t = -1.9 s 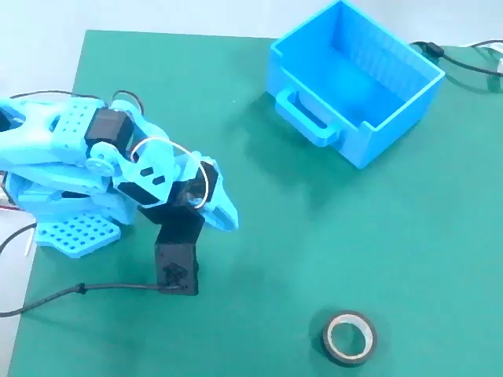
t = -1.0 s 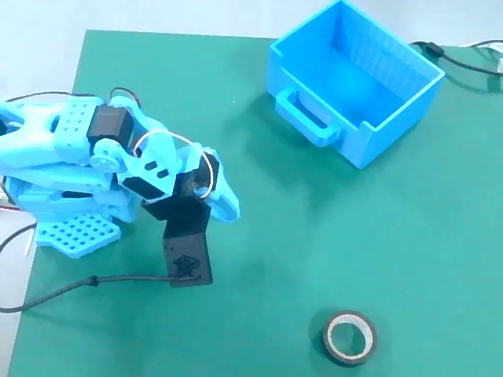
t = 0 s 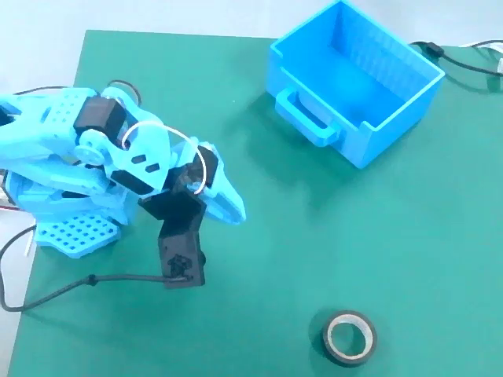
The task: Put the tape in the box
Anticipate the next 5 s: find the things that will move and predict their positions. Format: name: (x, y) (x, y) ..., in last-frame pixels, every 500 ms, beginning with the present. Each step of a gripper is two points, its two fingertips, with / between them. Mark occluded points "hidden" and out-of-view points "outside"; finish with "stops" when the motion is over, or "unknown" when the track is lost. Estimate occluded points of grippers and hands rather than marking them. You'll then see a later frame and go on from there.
gripper: (242, 221)/(242, 220) (259, 222)/(259, 222) (271, 260)/(271, 260) (281, 273)/(282, 273) (292, 324)/(305, 330) (298, 308)/(321, 318) (306, 319)/(335, 330) (307, 326)/(336, 335) (307, 326)/(335, 335) (306, 329)/(334, 338) (308, 326)/(334, 334)

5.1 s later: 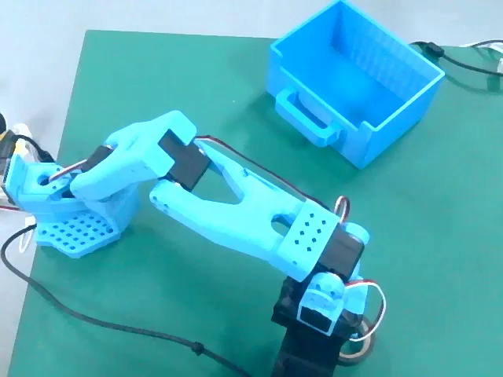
black tape roll: (347, 337) (357, 328) (367, 319) (370, 254) (369, 151) (368, 47) (361, 39) (359, 48) (359, 50) (346, 92) (346, 92)
gripper: (308, 327)/(324, 332) (309, 324)/(311, 324) (318, 323)/(320, 323) (380, 218)/(382, 217) (368, 64)/(370, 62) (350, 45)/(352, 44) (342, 51)/(343, 50) (341, 61)/(342, 60) (342, 63)/(343, 62) (343, 65)/(368, 48) (356, 68)/(386, 50)

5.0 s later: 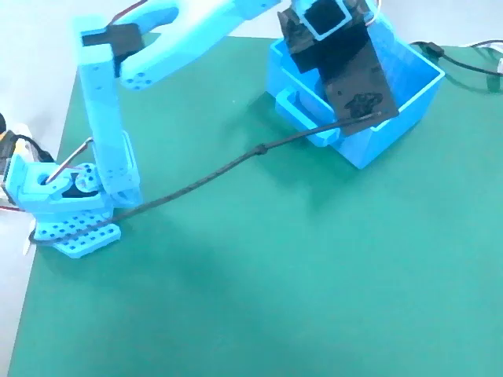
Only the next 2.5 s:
gripper: (356, 68)/(386, 50) (296, 71)/(328, 48) (258, 169)/(284, 156) (243, 211)/(265, 205) (235, 221)/(253, 218) (235, 222)/(249, 220)

